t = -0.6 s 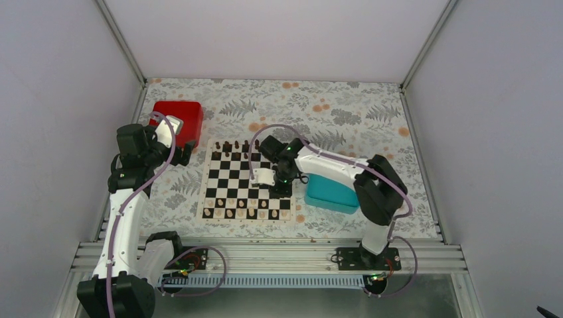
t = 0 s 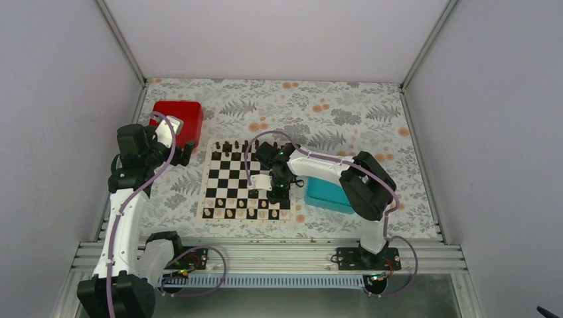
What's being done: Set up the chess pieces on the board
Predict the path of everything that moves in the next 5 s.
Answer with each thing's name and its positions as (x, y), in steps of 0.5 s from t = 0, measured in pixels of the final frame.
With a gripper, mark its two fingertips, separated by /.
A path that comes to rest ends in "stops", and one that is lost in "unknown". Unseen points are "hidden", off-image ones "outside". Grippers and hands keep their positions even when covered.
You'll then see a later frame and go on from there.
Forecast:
light wooden pawn: hidden hidden (354, 177) hidden hidden hidden hidden hidden (286, 200) stops
robot's right gripper: (272, 203)/(272, 201) (274, 207)/(275, 199) (301, 171)/(306, 158) (340, 189)/(346, 178) (348, 184)/(356, 174) (351, 180)/(355, 175) (352, 179)/(353, 178) (322, 168)/(322, 167) (286, 194)/(286, 193) (284, 199)/(284, 198) (282, 202)/(283, 200)

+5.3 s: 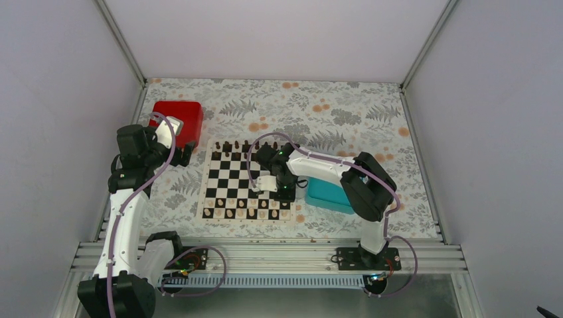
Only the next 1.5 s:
robot's right gripper: (284, 201)/(284, 200) (284, 203)/(284, 199) (293, 187)/(301, 163) (361, 138)/(389, 129)

